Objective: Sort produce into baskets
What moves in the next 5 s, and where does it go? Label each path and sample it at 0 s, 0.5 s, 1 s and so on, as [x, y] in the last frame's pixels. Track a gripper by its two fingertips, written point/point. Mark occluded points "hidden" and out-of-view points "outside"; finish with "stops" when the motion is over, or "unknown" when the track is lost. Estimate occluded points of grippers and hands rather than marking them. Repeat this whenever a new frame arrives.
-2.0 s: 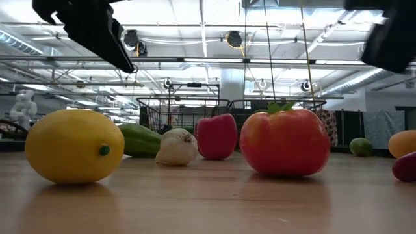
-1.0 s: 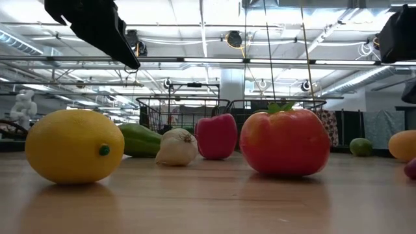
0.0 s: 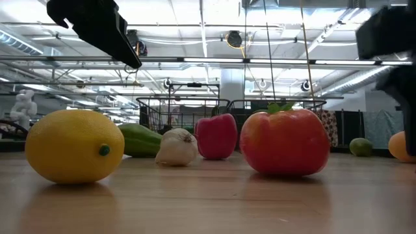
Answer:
reddish sweet potato: hidden hidden hidden hidden hidden [344, 77] [245, 34] [218, 31] [212, 26] [208, 23] [207, 21]
robot's left gripper: [141, 65]/[139, 66] [140, 65]/[138, 65] [143, 63]/[141, 62] [144, 63]/[141, 62] [149, 57]/[148, 55] [169, 43]/[169, 42] [177, 15]/[178, 12] [185, 19]/[187, 17] [192, 22]/[192, 16] stops
robot's right gripper: outside outside outside outside outside [400, 95]/[397, 95] [266, 39]/[266, 38] [250, 42]/[250, 42] [243, 38]/[243, 38] stops

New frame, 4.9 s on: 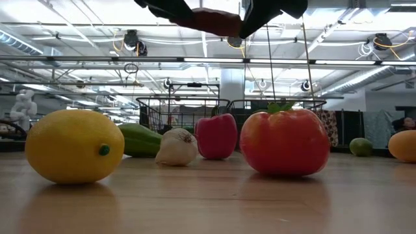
reddish sweet potato: [207, 21] [207, 21] [207, 22] [206, 25] [200, 38] [193, 54] [195, 74] [195, 96] hidden hidden hidden
robot's left gripper: [194, 22]/[193, 18] [194, 22]/[194, 19] [194, 22]/[193, 19] [193, 24]/[193, 22] [188, 33]/[187, 35] [185, 55]/[189, 56] [198, 75]/[205, 73] [197, 104]/[204, 102] [195, 105]/[206, 102] [191, 76]/[201, 75] [184, 95]/[190, 96]
robot's right gripper: [242, 37]/[241, 37] [242, 37]/[241, 37] [241, 37]/[240, 35] [244, 38]/[244, 33] [272, 36]/[274, 23] [290, 8]/[295, 3] [290, 6]/[295, 2] [291, 5]/[296, 1] [290, 5]/[295, 1] [292, 6]/[296, 3] [284, 0]/outside

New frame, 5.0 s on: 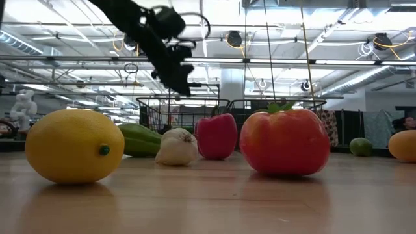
pale onion: [177, 148] [177, 148] [177, 148] [177, 148] [177, 148] [177, 148] [177, 148] [177, 148] [177, 148] [177, 148] [178, 121]
robot's left gripper: [184, 95]/[190, 96] [181, 111]/[186, 113] [181, 127]/[184, 129] [190, 125]/[193, 127] [167, 68]/[171, 67] [112, 87]/[116, 85] [100, 93]/[106, 90] [82, 98]/[88, 96] [79, 102]/[84, 100] stops
robot's right gripper: [284, 0]/outside [283, 1]/outside outside outside outside [234, 7]/[236, 16] [220, 46]/[224, 53] [183, 105]/[190, 103] [165, 124]/[182, 123] [162, 153]/[179, 147] [166, 153]/[178, 148]

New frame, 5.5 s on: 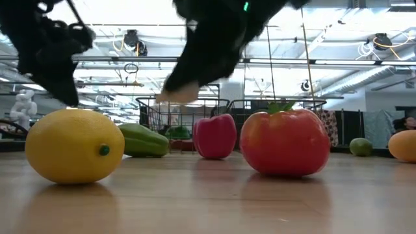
pale onion: [179, 88] [197, 45] [202, 83] [203, 104] hidden hidden hidden hidden hidden hidden hidden
robot's left gripper: [72, 106]/[77, 106] [62, 124]/[68, 125] [65, 123]/[71, 124] [66, 123]/[71, 124] [66, 123]/[71, 124] [61, 123]/[67, 122] [57, 132]/[65, 134] [52, 127]/[65, 133] [65, 128]/[83, 131] [72, 128]/[91, 135] [69, 138]/[88, 149]
robot's right gripper: [169, 87]/[176, 92] [192, 35]/[199, 35] [193, 92]/[201, 91] [194, 106]/[203, 106] [195, 88]/[205, 89] [242, 38]/[246, 47] [267, 37]/[268, 47] [260, 31]/[263, 42] [261, 30]/[264, 42] stops

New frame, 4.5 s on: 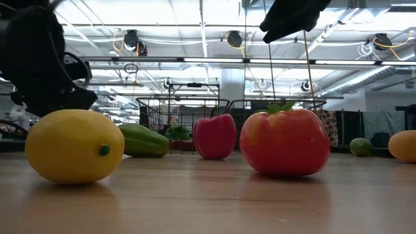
white garlic bulb: hidden hidden hidden hidden hidden hidden [98, 105] [135, 51] [164, 56] [169, 104] [170, 130]
robot's left gripper: [72, 128]/[91, 135] [69, 138]/[88, 149] [70, 143]/[92, 153] [71, 146]/[92, 155] [75, 146]/[90, 154] [79, 146]/[90, 152] [86, 120]/[96, 126] [130, 51]/[140, 53] [162, 54]/[170, 56] [170, 107]/[177, 110] [169, 116]/[178, 119]
robot's right gripper: [261, 30]/[264, 42] [259, 28]/[262, 40] [257, 26]/[260, 38] outside outside outside outside outside outside outside outside/[268, 8]

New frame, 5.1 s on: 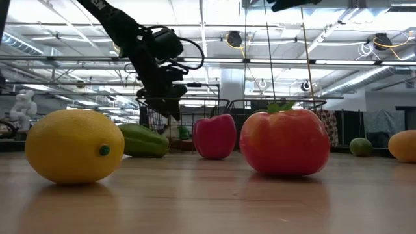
red bell pepper: [214, 136] [214, 136] [214, 136] [214, 136] [214, 136] [214, 136] [214, 136] [212, 129] [206, 112] [207, 52] [211, 16]
robot's left gripper: [167, 116]/[178, 119] [162, 91]/[175, 90] [125, 72]/[137, 73] [124, 68]/[133, 69] [122, 56]/[131, 55] [122, 57]/[131, 54] [123, 56]/[131, 53] [123, 56]/[131, 53] [123, 56]/[131, 53] [124, 55]/[133, 51] [128, 52]/[137, 47]
robot's right gripper: [268, 2]/[272, 10] outside/[278, 4] outside/[271, 0] [251, 39]/[258, 48] [211, 98]/[222, 95] [207, 104]/[215, 101] [205, 111]/[212, 109] [208, 116]/[212, 115] [207, 108]/[208, 108] [203, 16]/[203, 17] [213, 28]/[213, 29]

